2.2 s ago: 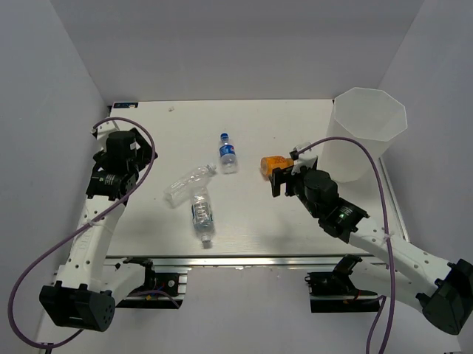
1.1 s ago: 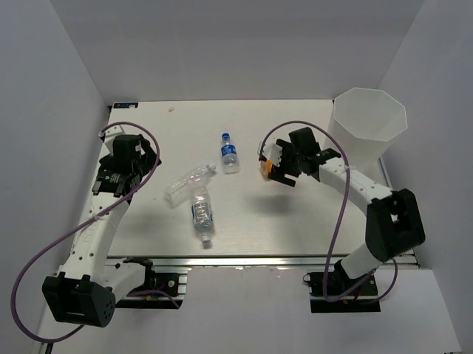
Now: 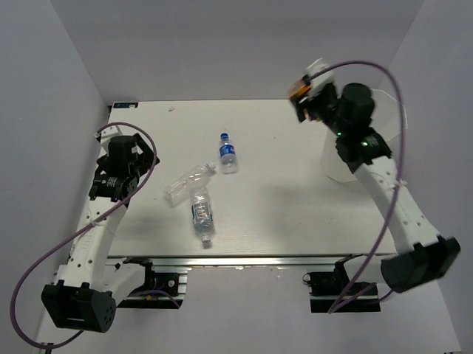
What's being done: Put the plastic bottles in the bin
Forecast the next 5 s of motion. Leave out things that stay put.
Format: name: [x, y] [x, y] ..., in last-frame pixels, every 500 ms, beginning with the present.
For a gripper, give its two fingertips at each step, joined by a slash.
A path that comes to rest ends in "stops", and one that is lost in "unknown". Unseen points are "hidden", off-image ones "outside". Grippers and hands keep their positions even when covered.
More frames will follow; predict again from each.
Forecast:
orange bottle: [305, 100] [367, 97] hidden hidden hidden hidden hidden hidden hidden hidden hidden
clear bottle with white and green label: [202, 215] [202, 215] [203, 215] [213, 201] [233, 163] [241, 142] [273, 116] [330, 79] hidden hidden hidden
robot's left gripper: [128, 170]/[150, 156] [155, 188]/[177, 177] [190, 202]/[213, 198] [206, 200]/[219, 199] [227, 147]/[241, 143] [237, 140]/[251, 136] [225, 138]/[248, 130] [190, 141]/[213, 129] [188, 148]/[211, 137] [196, 142]/[219, 133] [222, 149]/[243, 146]
robot's right gripper: [291, 99]/[309, 84] [350, 98]/[378, 101] [313, 114]/[339, 107] [284, 161]/[304, 153] [255, 189]/[269, 176] [240, 174]/[255, 166] [253, 155]/[261, 152] [340, 110]/[350, 113] [333, 110]/[358, 118] [305, 121]/[327, 115] [277, 153]/[295, 140]

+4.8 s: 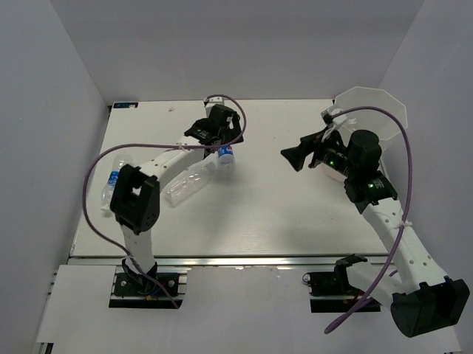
small Pepsi bottle with blue cap: [225, 153] [229, 153] [240, 150] [264, 156] [278, 155] [328, 119] hidden hidden hidden hidden hidden
clear unlabelled bottle: [189, 184] [189, 184] [189, 184] [189, 184] [189, 184] [189, 184] [189, 184] [189, 185] [207, 178] [243, 173] [251, 165]
robot's left gripper: [214, 141]/[237, 136] [220, 157]/[239, 155] [231, 157]/[244, 157] [273, 157]/[283, 165] [273, 159]/[288, 170] [221, 140]/[244, 145] [179, 168]/[201, 169] [181, 177]/[202, 180] [199, 180]/[213, 183] [249, 167]/[261, 176] [251, 159]/[263, 168]
robot's right gripper: [282, 150]/[300, 138] [277, 154]/[295, 142] [276, 151]/[294, 142] [278, 137]/[297, 133] [282, 134]/[289, 134] [336, 71]/[346, 72] [387, 86]/[411, 97] [381, 89]/[409, 97] [336, 108]/[361, 108] [263, 139]/[281, 133] [264, 131]/[272, 130]

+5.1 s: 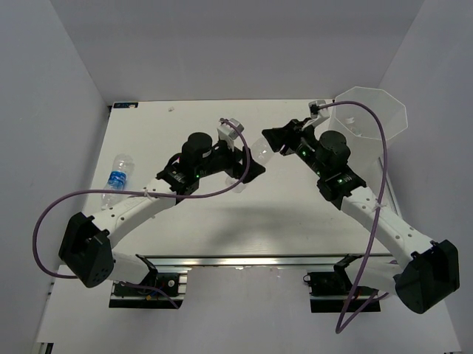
clear unlabelled bottle: [251, 163] [293, 99] [371, 99] [367, 133] [367, 133] [367, 133] [367, 133] [367, 133] [367, 133] [367, 133] hidden
blue-label water bottle with white cap: [116, 183] [116, 183] [116, 183] [116, 183] [118, 180] [142, 163] [196, 133] [217, 124] [224, 120] [260, 103] [362, 75]
robot's left gripper: [249, 156]/[265, 168] [196, 124]/[221, 125] [118, 152]/[139, 139] [106, 172]/[129, 163] [102, 184]/[123, 175] [127, 180]/[142, 173] [196, 144]/[210, 138] [228, 135]/[242, 126] [231, 131]/[246, 121] [221, 114]/[243, 104] [154, 126]/[174, 108]
robot's right gripper: [264, 130]/[272, 129] [315, 67]/[327, 66] [401, 63]/[417, 66] [377, 76]/[411, 80] [355, 80]/[387, 82] [335, 87]/[362, 85] [259, 133]/[277, 118] [240, 153]/[258, 144] [238, 152]/[244, 148] [263, 131]/[271, 129] [352, 108]/[363, 111]

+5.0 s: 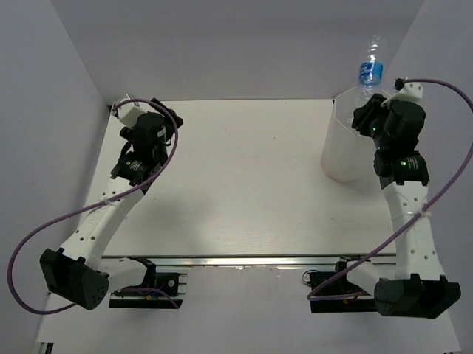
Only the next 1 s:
robot's left gripper: [152, 129]/[172, 111] [146, 137]/[166, 119] [132, 148]/[152, 128]
robot's right gripper: [355, 110]/[366, 113] [341, 118]/[367, 123] [312, 128]/[332, 123]

